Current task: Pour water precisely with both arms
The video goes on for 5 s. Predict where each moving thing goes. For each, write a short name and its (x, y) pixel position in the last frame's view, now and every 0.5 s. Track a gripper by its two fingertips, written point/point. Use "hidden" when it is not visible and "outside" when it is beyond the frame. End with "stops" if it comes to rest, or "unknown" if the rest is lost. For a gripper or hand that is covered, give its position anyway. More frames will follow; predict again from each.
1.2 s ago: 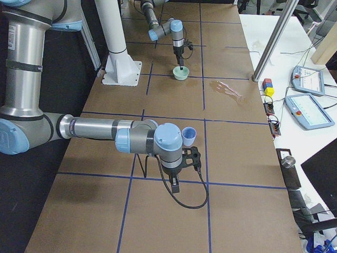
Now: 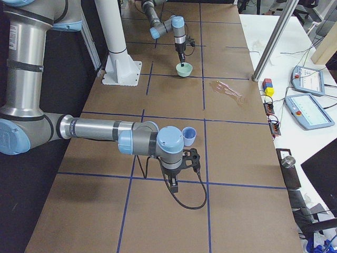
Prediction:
pale green bowl: (184, 70) (188, 55) (192, 41) (192, 29) (191, 22) (192, 25) (190, 30) stops
robot's left gripper: (182, 67)/(183, 67) (188, 56)/(188, 56) (192, 41)/(192, 42) (192, 24)/(192, 24) (191, 22)/(191, 22) (192, 25)/(192, 25) (190, 29)/(190, 29) (189, 30)/(188, 31) (190, 26)/(189, 29) (194, 13)/(192, 17) (191, 1)/(189, 5)

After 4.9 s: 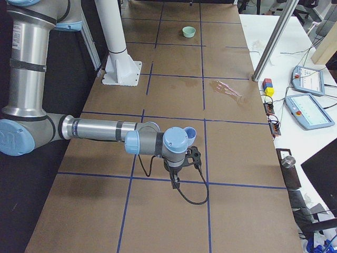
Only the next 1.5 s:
robot's left gripper: (192, 4)/(190, 8) outside/(186, 0) stops

